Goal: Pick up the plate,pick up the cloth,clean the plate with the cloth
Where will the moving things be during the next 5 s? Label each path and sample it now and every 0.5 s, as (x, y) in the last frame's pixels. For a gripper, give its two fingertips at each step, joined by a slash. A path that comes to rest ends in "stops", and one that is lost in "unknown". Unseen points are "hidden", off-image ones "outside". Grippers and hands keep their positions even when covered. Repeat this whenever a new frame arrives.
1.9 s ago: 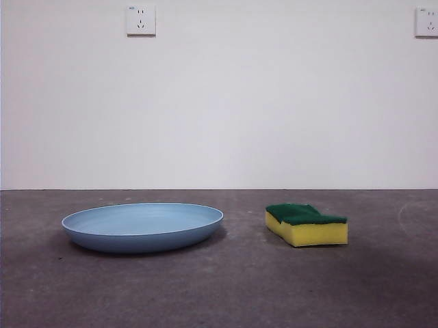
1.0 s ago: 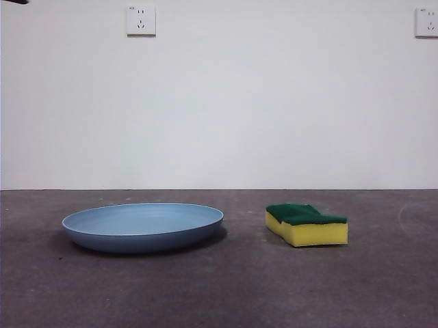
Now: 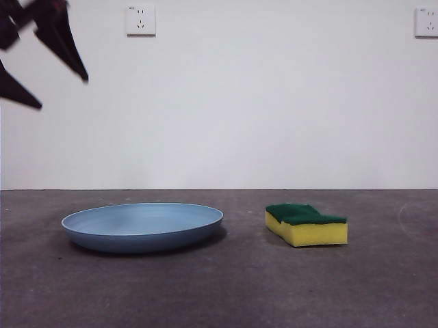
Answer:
blue plate: (142, 228) (142, 228) (142, 228) (143, 226) (144, 205) (130, 122) (117, 83) (114, 83) (114, 84) (109, 87) (114, 85)
left gripper: (41, 107)/(87, 81) (59, 178)/(105, 162) (59, 230)/(105, 220) (74, 224)/(98, 223) (86, 190)/(92, 192) (73, 104)/(79, 106) (61, 63)/(67, 64) (58, 63)/(64, 64) (58, 64)/(64, 65) (55, 66)/(61, 67) (59, 65)/(65, 66)
right gripper: outside outside outside outside outside (302, 42)/(357, 66) (279, 116)/(327, 127) (280, 212)/(324, 208) (300, 217)/(309, 215) (304, 213)/(308, 212) (278, 204)/(321, 205)

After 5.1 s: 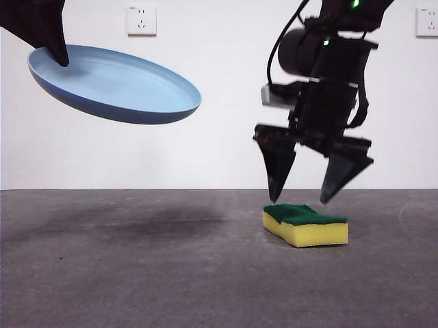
blue plate: (114, 85) (123, 83) (148, 90) (216, 106) (231, 104) (210, 117) (218, 116) (212, 117) (166, 174) (155, 227) (157, 228)
yellow and green sponge: (305, 226) (306, 224) (286, 165) (240, 89) (192, 100) (247, 111) (260, 125) (209, 100) hidden hidden (321, 62)
left gripper: (60, 65)/(66, 66) (68, 64)/(74, 66) (91, 72)/(97, 74) (153, 93)/(160, 95) (164, 87)/(170, 88) (147, 100)/(153, 102) (155, 95)/(161, 96) (150, 100)/(156, 101) (114, 146)/(120, 147) (96, 206)/(110, 209) (82, 79)/(135, 73)
right gripper: (274, 202)/(323, 204) (292, 228)/(316, 221) (282, 167)/(292, 163) (240, 86)/(249, 84) (196, 98)/(207, 98) (240, 117)/(251, 110) (253, 134)/(264, 125) (207, 104)/(218, 101) outside outside (314, 68)/(326, 62)

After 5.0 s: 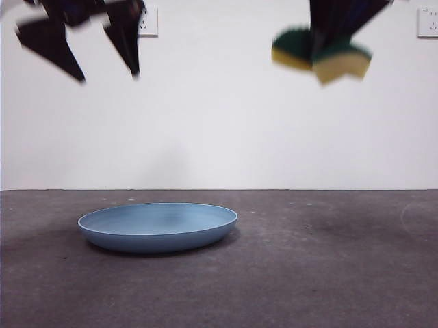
yellow and green sponge: (322, 55) (312, 206) (316, 223) stops
left gripper: (83, 82)/(136, 76) (59, 20)/(116, 0) (55, 15)/(111, 0) (56, 15)/(109, 1) (57, 28)/(80, 20) (37, 55)/(45, 50) outside outside outside outside outside
right gripper: (315, 61)/(326, 56) (306, 208)/(318, 204) (296, 227)/(330, 219) (280, 163)/(338, 167) (303, 80)/(325, 88) (349, 72)/(358, 78) (367, 69)/(371, 74) (367, 69)/(371, 74) (371, 68)/(375, 73) (379, 64)/(383, 70) (384, 62)/(388, 68)

